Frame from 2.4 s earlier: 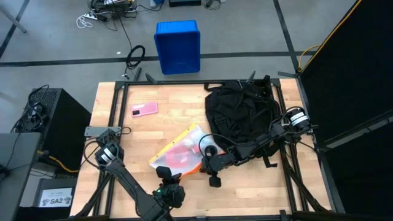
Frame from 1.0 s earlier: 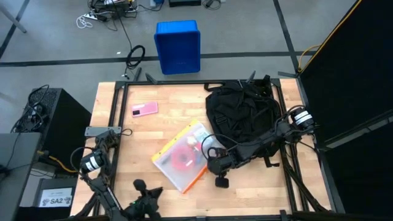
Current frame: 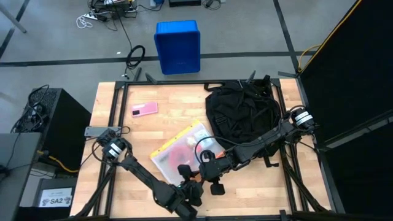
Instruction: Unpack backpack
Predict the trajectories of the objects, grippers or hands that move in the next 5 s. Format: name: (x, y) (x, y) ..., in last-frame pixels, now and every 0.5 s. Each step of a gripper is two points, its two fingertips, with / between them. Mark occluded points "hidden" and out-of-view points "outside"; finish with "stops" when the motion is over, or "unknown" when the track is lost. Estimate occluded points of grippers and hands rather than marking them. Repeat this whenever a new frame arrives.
robot's left gripper: (201, 171)/(203, 180) (203, 175)/(203, 176) (195, 174)/(195, 174) (198, 173)/(198, 173) (185, 174)/(185, 174) (171, 186)/(171, 186) (175, 180)/(175, 180) (178, 177)/(178, 177) (183, 178)/(183, 178) (184, 178)/(184, 178) (180, 179)/(180, 182)
robot's right gripper: (202, 180)/(202, 180) (203, 182)/(203, 182) (210, 180)/(207, 173) (199, 169)/(198, 161) (200, 162)/(200, 162) (210, 154)/(210, 154) (209, 165)/(208, 163) (191, 186)/(190, 176) (180, 183)/(179, 173) (180, 184)/(180, 181) (181, 182)/(181, 182)

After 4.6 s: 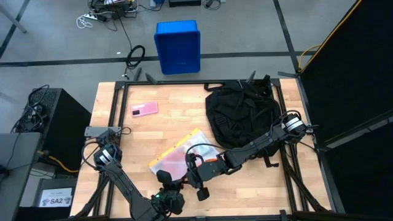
clear zipper pouch with yellow and orange edges: (184, 157) (184, 160) (184, 160) (184, 161) (184, 160) (183, 159) (181, 160) (181, 159) (181, 158) (180, 158) (176, 163)
robot's left gripper: (184, 178)/(184, 178) (178, 181)/(179, 185) (174, 193)/(176, 200) (175, 191)/(177, 201) (180, 186)/(180, 187) (169, 184)/(169, 184) (167, 181)/(167, 181) (173, 178)/(173, 178) (174, 176)/(174, 176) (177, 177)/(177, 177) (169, 185)/(169, 185)
robot's right gripper: (181, 184)/(180, 183) (180, 182)/(180, 182) (179, 182)/(179, 182) (178, 180)/(178, 180) (181, 178)/(181, 178) (210, 167)/(210, 167) (216, 165)/(216, 165) (199, 183)/(200, 177) (190, 181)/(190, 172) (190, 173)/(190, 173) (212, 160)/(212, 160)

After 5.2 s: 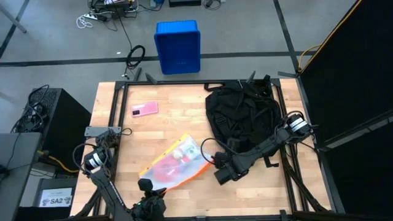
clear zipper pouch with yellow and orange edges: (175, 165) (177, 165) (177, 163) (178, 161) (184, 154) (190, 148) (190, 147) (189, 146) (188, 143) (188, 141) (188, 140)
robot's left gripper: (166, 188)/(166, 188) (164, 187)/(164, 187) (170, 190)/(170, 190) (173, 175)/(173, 175) (177, 158)/(177, 158) (183, 145)/(183, 145) (184, 142)/(184, 142) (184, 144)/(184, 144) stops
robot's right gripper: (226, 154)/(226, 154) (230, 162)/(230, 159) (222, 169)/(222, 160) (214, 165)/(214, 158) (203, 155)/(203, 147) (204, 163)/(203, 156) (200, 160)/(199, 154) (197, 149)/(197, 145) (198, 140)/(198, 133) (199, 161)/(197, 154) (195, 146)/(194, 141)

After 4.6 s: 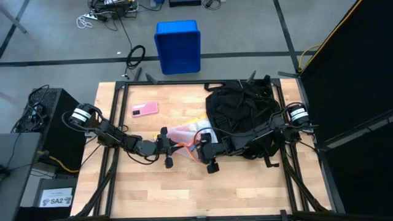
clear zipper pouch with yellow and orange edges: (188, 141) (188, 140) (188, 138) (188, 137) (188, 135) (187, 130) stops
robot's right gripper: (198, 157)/(197, 152) (195, 145)/(194, 139) (196, 141)/(195, 134) (195, 146)/(193, 140) (195, 137)/(193, 131) (196, 142)/(193, 136) (198, 139)/(195, 134) (199, 134)/(197, 131) (205, 134)/(205, 134) (204, 137)/(204, 136) (206, 137)/(204, 131)

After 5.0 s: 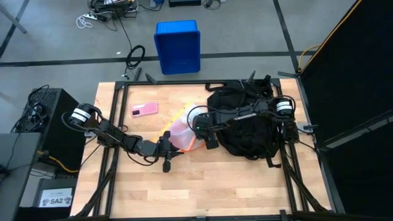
clear zipper pouch with yellow and orange edges: (185, 129) (185, 130) (185, 131) (184, 134) (184, 136) (184, 139) stops
black pen: hidden hidden hidden hidden hidden (214, 156) (214, 157) (214, 160) (216, 165) (217, 168) (218, 171)
robot's left gripper: (185, 152)/(185, 152) (184, 153)/(184, 153) (182, 159)/(182, 159) (180, 162)/(180, 162) (181, 164)/(181, 164) (182, 167)/(182, 167) stops
robot's right gripper: (206, 137)/(204, 131) (205, 136)/(205, 136) (204, 149)/(204, 148) (219, 167)/(219, 166) (212, 168)/(211, 160) (195, 152)/(195, 147) (188, 158)/(187, 149) (185, 156)/(186, 148) (190, 154)/(190, 153) (198, 149)/(198, 149) (199, 154)/(199, 152)

